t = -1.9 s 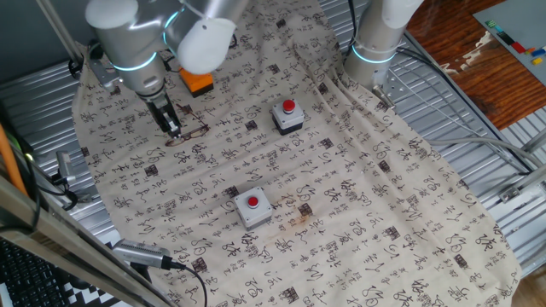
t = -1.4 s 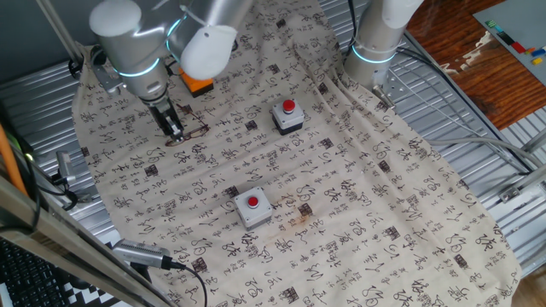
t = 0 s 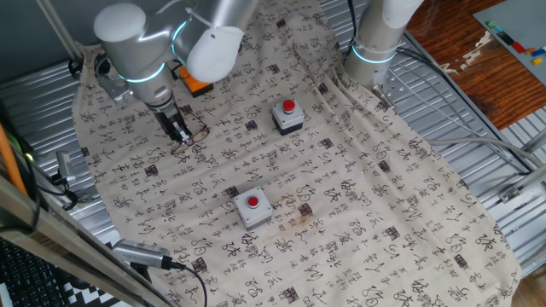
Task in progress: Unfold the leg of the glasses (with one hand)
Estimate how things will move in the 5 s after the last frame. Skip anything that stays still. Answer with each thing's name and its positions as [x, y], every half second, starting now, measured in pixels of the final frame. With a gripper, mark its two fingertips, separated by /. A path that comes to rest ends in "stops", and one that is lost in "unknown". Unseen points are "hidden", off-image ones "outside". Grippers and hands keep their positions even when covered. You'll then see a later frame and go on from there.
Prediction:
brown-framed glasses: [190, 137] [196, 144] [201, 149] stops
gripper: [185, 145]/[185, 145] [192, 154]/[192, 154] [199, 161]/[196, 160] [206, 161]/[197, 154] [208, 153]/[200, 147] [209, 150]/[204, 147] [207, 149]/[205, 148] [207, 149]/[205, 148] [207, 149]/[205, 148] [207, 149]/[205, 148] [202, 152]/[198, 149]

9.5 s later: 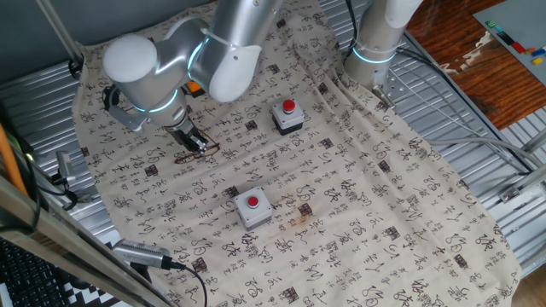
gripper: [200, 151]/[195, 148] [202, 153]/[197, 149] [204, 155]/[199, 151] [202, 156]/[198, 152] [201, 153]/[201, 153] [199, 149]/[198, 148] [195, 143]/[195, 143] [198, 137]/[198, 137] [196, 130]/[195, 130] stops

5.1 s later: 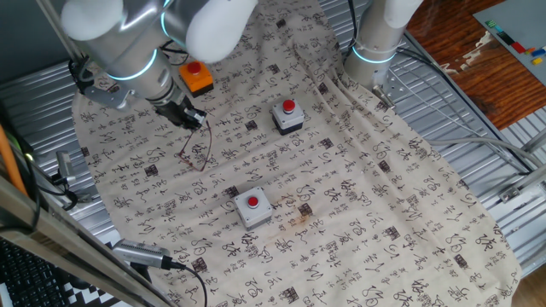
brown-framed glasses: [195, 151] [195, 151] [194, 153] [194, 151] [195, 151] [195, 150] [195, 143] [196, 136] [197, 128] [198, 121] [200, 129]
gripper: [196, 129]/[196, 129] [196, 129]/[196, 129] [196, 130]/[196, 130] [196, 130]/[196, 130] [196, 130]/[196, 130] [196, 129]/[196, 129] [196, 121]/[196, 121] [194, 100]/[194, 100] [200, 90]/[200, 90] [198, 104]/[198, 104] [198, 107]/[198, 107]

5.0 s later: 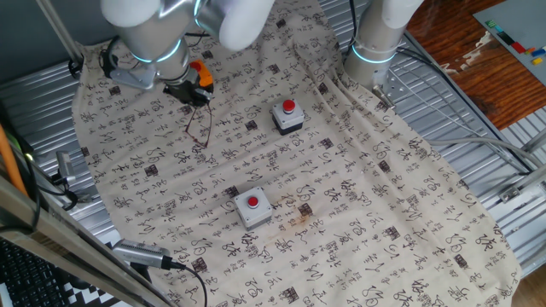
brown-framed glasses: [200, 129] [200, 128] [196, 117] [197, 113] [196, 119] [196, 123] [194, 125] [194, 122] [194, 122] [190, 137] [189, 141]
gripper: [198, 107]/[198, 107] [198, 105]/[198, 105] [195, 91]/[195, 91] [195, 86]/[194, 86] [193, 101]/[192, 101] [192, 104]/[192, 103] [192, 107]/[191, 107] [192, 102]/[192, 102] [192, 102]/[191, 102] [187, 117]/[187, 117] [187, 125]/[187, 125]

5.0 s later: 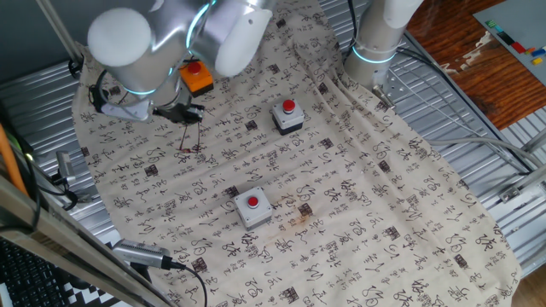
brown-framed glasses: [189, 141] [184, 148] [179, 153] stops
gripper: [186, 126]/[185, 126] [187, 133]/[173, 131] [193, 134]/[167, 131] [201, 143]/[176, 137] [195, 143]/[185, 140] [191, 141]/[191, 141] [189, 138]/[189, 138] [175, 118]/[175, 118] [174, 110]/[174, 110] stops

